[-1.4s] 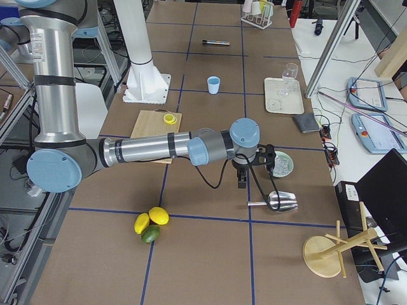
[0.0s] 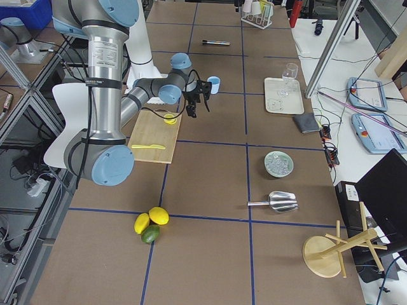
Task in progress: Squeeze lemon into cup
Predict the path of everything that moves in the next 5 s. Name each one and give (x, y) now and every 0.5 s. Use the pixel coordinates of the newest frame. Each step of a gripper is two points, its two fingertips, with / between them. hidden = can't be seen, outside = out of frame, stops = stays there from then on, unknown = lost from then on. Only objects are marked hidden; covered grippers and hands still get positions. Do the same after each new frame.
robot's right gripper: (201, 104)/(197, 118) (180, 108)/(177, 120) (172, 110)/(169, 122) (171, 112)/(169, 124) (171, 113)/(169, 125) (171, 112)/(168, 124) (171, 113)/(169, 124) (171, 114)/(169, 124) stops

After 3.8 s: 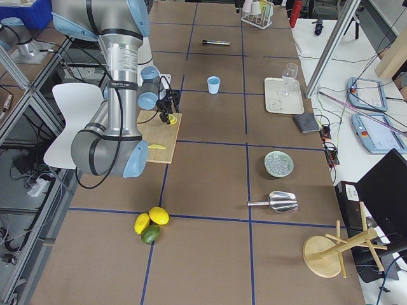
yellow lemon slice: (170, 118) (172, 116) (173, 115) (174, 113) (182, 102) (190, 90) (198, 79) (209, 73) (215, 72) (216, 76) (216, 77)
yellow lemon slice: (171, 119) (172, 118) (173, 116) (174, 115) (179, 113) (184, 110) (188, 108) stops
robot's right gripper: (171, 114)/(169, 124) (171, 115)/(169, 123) (172, 115)/(170, 123) (174, 112)/(172, 120) (177, 109)/(175, 117) (184, 97)/(182, 105) (198, 77)/(195, 84) (210, 69)/(208, 75) (215, 72)/(213, 78) (217, 75)/(215, 81) (217, 76)/(215, 82)

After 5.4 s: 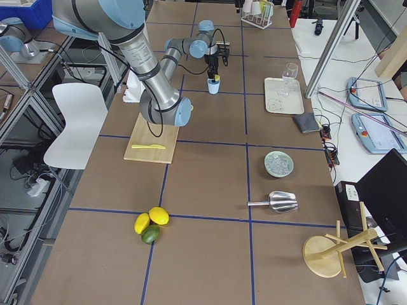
robot's left gripper: (240, 8)/(237, 13) (240, 8)/(237, 13) (240, 11)/(237, 16) (234, 23)/(232, 28) (226, 30)/(226, 36) (221, 36)/(220, 42) (220, 37)/(219, 44) (220, 38)/(219, 45) stops
robot's right gripper: (216, 76)/(214, 83) (215, 76)/(212, 83) (217, 74)/(213, 83) (227, 83)/(226, 94) (240, 100)/(242, 112) (247, 113)/(251, 127) (247, 124)/(251, 140) stops

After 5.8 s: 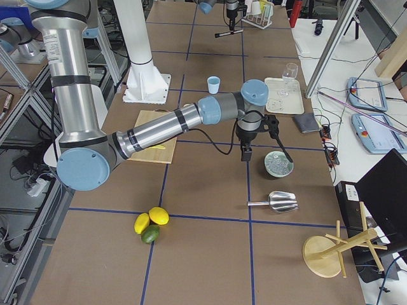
steel muddler with black tip: (229, 33) (241, 27) (253, 21) (255, 19) (247, 27) (238, 35) (231, 43) (224, 52) (222, 57) (220, 61) (218, 63)
robot's left gripper: (236, 30)/(236, 32) (249, 23)/(249, 26) (257, 18)/(256, 21) (259, 16)/(258, 18) (254, 23)/(253, 24) (243, 31)/(242, 33) (231, 40)/(230, 42) (227, 48)/(226, 51) (225, 57)/(224, 59) (222, 57)/(221, 60) (220, 58)/(219, 61)
robot's right gripper: (237, 149)/(239, 168) (226, 174)/(227, 195) (229, 184)/(232, 206) (230, 188)/(233, 211) (230, 186)/(232, 208) stops

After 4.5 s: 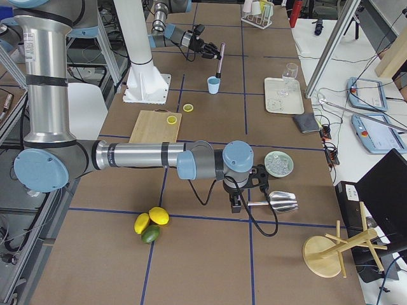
steel muddler with black tip: (221, 61) (219, 63) (217, 64) (215, 67) (214, 70) (214, 70) (214, 63) (214, 56) (215, 49) (220, 41) (224, 32)
robot's left gripper: (223, 58)/(222, 60) (220, 58)/(219, 60) (219, 60)/(218, 62) (217, 62)/(215, 65) (216, 66)/(215, 68) (216, 68)/(215, 70) (216, 66)/(215, 68) (215, 58)/(214, 61) (217, 45)/(215, 48) (228, 35)/(226, 38) (229, 28)/(226, 30)

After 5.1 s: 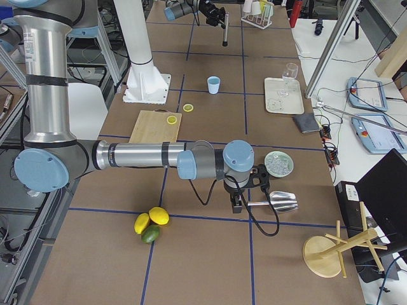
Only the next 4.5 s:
steel muddler with black tip: (226, 30) (225, 20) (225, 11) (225, 13) (225, 15) (224, 19) (222, 27) (220, 34) (219, 39) (218, 43)
robot's left gripper: (227, 26)/(224, 29) (226, 19)/(223, 21) (228, 10)/(225, 11) (228, 12)/(225, 14) (227, 14)/(225, 16) (227, 18)/(225, 20) (226, 26)/(225, 28) (222, 36)/(222, 38) (220, 43)/(220, 45) (221, 44)/(221, 46)

